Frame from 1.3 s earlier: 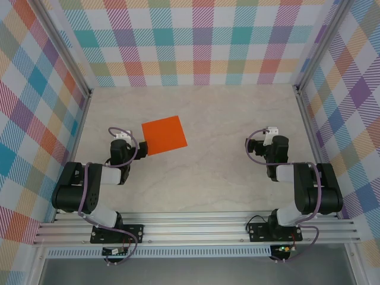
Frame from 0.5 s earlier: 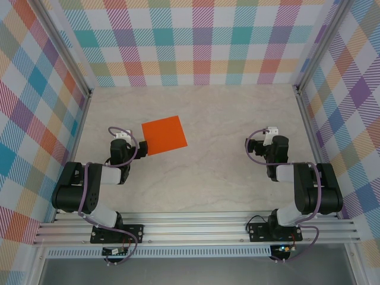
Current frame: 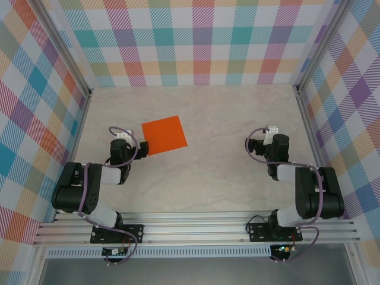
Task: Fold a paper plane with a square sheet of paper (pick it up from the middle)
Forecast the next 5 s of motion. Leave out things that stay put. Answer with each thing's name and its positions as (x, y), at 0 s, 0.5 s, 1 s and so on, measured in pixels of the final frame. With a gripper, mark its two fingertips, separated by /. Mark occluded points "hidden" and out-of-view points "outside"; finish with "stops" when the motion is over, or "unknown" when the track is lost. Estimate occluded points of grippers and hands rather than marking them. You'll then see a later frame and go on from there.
orange paper sheet: (164, 135) (164, 135) (164, 135) (164, 135) (169, 137) (184, 145) (198, 154) (198, 154) (204, 157) (208, 159) (208, 159)
robot's left gripper: (124, 142)/(144, 142) (118, 132)/(138, 129) (119, 149)/(136, 139) (140, 141)/(153, 133) (157, 138)/(169, 132) (177, 149)/(190, 146) (178, 154)/(192, 151) (152, 155)/(170, 148) (150, 153)/(168, 146) (148, 150)/(166, 143) (149, 154)/(166, 147)
robot's right gripper: (249, 138)/(268, 138) (251, 124)/(269, 130) (212, 133)/(226, 140) (187, 134)/(201, 139) (192, 136)/(207, 141) (213, 143)/(228, 149) (212, 150)/(223, 155) (199, 150)/(209, 155) (205, 158)/(216, 162) (206, 153)/(226, 154) (201, 154)/(221, 157)

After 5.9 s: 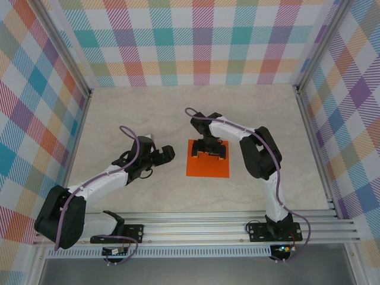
robot's left gripper: (153, 157)/(171, 151) (154, 156)/(171, 150) (153, 157)/(171, 151) (153, 156)/(170, 150) (152, 156)/(170, 150) (151, 156)/(169, 150) (158, 156)/(175, 150) (166, 156)/(183, 151) (172, 156)/(187, 152) (175, 156)/(188, 153) (176, 156)/(189, 153)
robot's right gripper: (198, 157)/(218, 159) (198, 157)/(218, 158) (199, 158)/(217, 158) (201, 158)/(214, 157) (206, 158)/(213, 158) (192, 152)/(198, 153) (201, 156)/(210, 159) (208, 157)/(222, 161) (217, 159)/(231, 162) (217, 161)/(232, 165) (215, 160)/(229, 164)

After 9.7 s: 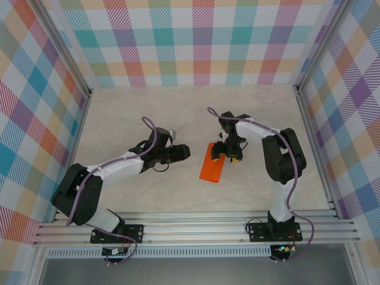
robot's left gripper: (179, 155)/(189, 153) (179, 156)/(189, 153) (182, 157)/(189, 155) (183, 156)/(191, 154) (185, 156)/(192, 154) (182, 155)/(189, 153) (179, 152)/(186, 151) (181, 151)/(188, 150) (184, 154)/(190, 153) (191, 157)/(196, 156) (193, 157)/(198, 156)

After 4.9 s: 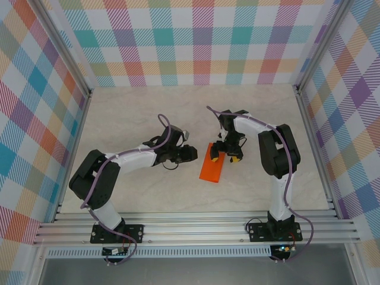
robot's left gripper: (192, 157)/(197, 156) (201, 158)/(201, 157) (206, 161)/(206, 161) stops
robot's right gripper: (216, 161)/(232, 162) (216, 161)/(232, 162) (216, 161)/(232, 162) (216, 161)/(232, 162) (215, 157)/(231, 160) (216, 152)/(219, 154) (214, 159)/(217, 161) (216, 162)/(219, 164) (215, 160)/(218, 162) (216, 168)/(219, 170) (214, 168)/(216, 170)

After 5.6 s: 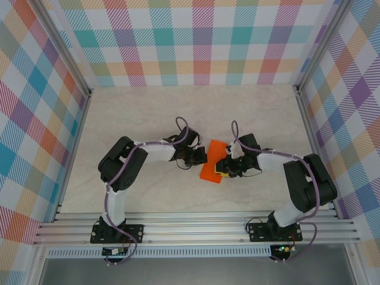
robot's right gripper: (214, 171)/(217, 173) (213, 180)/(216, 182) (215, 180)/(218, 182) (216, 174)/(220, 176) (217, 165)/(220, 167) (219, 157)/(222, 159) (220, 157)/(223, 160) (221, 151)/(224, 153) (223, 148)/(226, 150) (224, 148)/(227, 150) (225, 143)/(228, 145)

